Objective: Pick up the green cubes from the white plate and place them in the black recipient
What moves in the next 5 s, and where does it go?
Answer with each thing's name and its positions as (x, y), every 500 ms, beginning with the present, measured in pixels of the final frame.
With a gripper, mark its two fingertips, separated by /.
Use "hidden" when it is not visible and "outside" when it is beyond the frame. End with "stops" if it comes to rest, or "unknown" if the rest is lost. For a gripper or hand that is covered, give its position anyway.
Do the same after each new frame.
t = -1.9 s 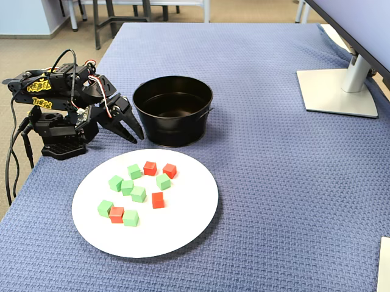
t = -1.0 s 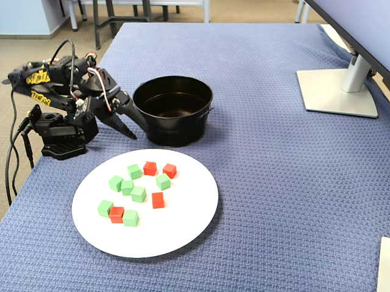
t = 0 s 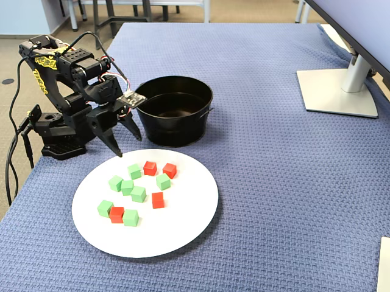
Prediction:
green cube: (134, 172) (132, 172) (130, 173) (128, 173) (137, 138) (155, 92) (174, 119) (169, 119) stops
gripper: (125, 159)/(138, 149) (123, 171)/(140, 164) (124, 178)/(139, 172) (126, 178)/(129, 178) (133, 138)/(136, 137) (157, 89)/(159, 87) (160, 96)/(176, 85) (153, 153)/(170, 147) (149, 184)/(166, 176) (150, 191)/(167, 183) (155, 194)/(170, 186)

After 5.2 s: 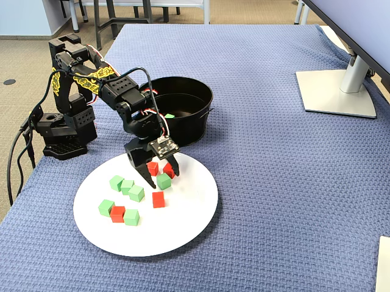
green cube: (163, 181) (164, 181) (165, 180) (172, 158) (178, 137) (185, 115) stops
gripper: (158, 191)/(173, 183) (163, 189)/(175, 183) (164, 187)/(168, 185) (168, 167)/(170, 166) (169, 85)/(171, 84) (171, 91)/(187, 81) (152, 137)/(167, 133) (140, 168)/(157, 166) (129, 192)/(150, 190) (124, 197)/(147, 194) (122, 203)/(145, 200)

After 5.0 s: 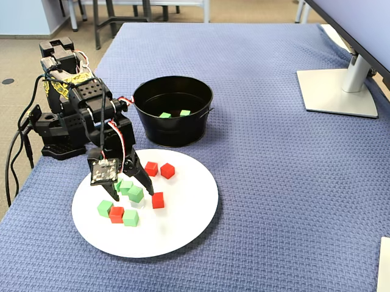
green cube: (136, 193) (136, 193) (136, 193) (136, 193) (136, 194) (136, 194) (135, 194) (134, 194) (132, 193) (143, 131) (165, 87)
gripper: (122, 203)/(145, 200) (118, 209)/(139, 209) (121, 210)/(139, 211) (118, 208)/(131, 210) (125, 204)/(139, 206) (129, 199)/(143, 200) (130, 198)/(139, 199) (130, 198)/(136, 198) (131, 197)/(133, 197) (142, 136)/(144, 136) (165, 92)/(167, 91)

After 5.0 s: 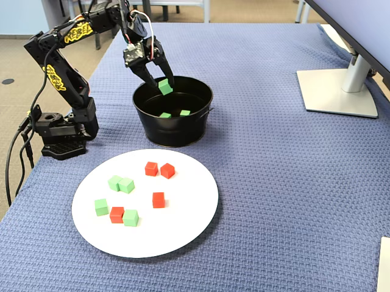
green cube: (185, 115) (193, 112) stops
green cube: (116, 183) (116, 183) (116, 183) (116, 183) (116, 183) (116, 183) (116, 183) (115, 184) (117, 178) (133, 144) (153, 100)
gripper: (165, 92)/(167, 91) (166, 89)/(178, 82) (139, 145)/(150, 137) (122, 159)/(131, 153) (113, 173)/(123, 166) (109, 181)/(119, 172) (114, 189)/(125, 181) (114, 194)/(124, 186) (115, 194)/(117, 193) (132, 156)/(134, 155) (151, 102)/(153, 101)

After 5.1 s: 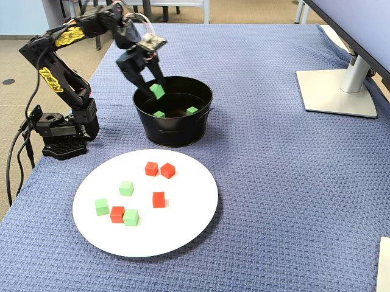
green cube: (126, 188) (126, 188) (126, 188) (126, 188) (126, 188) (126, 188) (126, 188) (126, 188) (125, 191) (133, 174) (146, 141)
gripper: (159, 98)/(160, 97) (156, 116)/(173, 104) (114, 162)/(129, 148) (118, 177)/(131, 163) (122, 183)/(135, 167) (128, 185)/(139, 168) (131, 190)/(141, 173) (129, 197)/(138, 181) (128, 200)/(132, 194) (129, 191)/(130, 190) (150, 147)/(152, 146)

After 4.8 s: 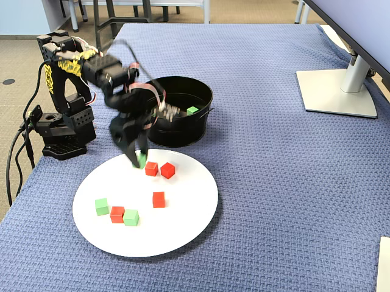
green cube: (140, 161) (157, 113) (162, 83) hidden hidden hidden hidden hidden hidden hidden hidden
gripper: (142, 168)/(143, 166) (158, 118)/(160, 116) (164, 82)/(167, 78) (157, 115)/(174, 97) (135, 175)/(152, 157) (129, 192)/(146, 175) (126, 207)/(143, 187) (125, 223)/(141, 201) (125, 229)/(141, 209) (125, 233)/(140, 214) (127, 236)/(133, 227)

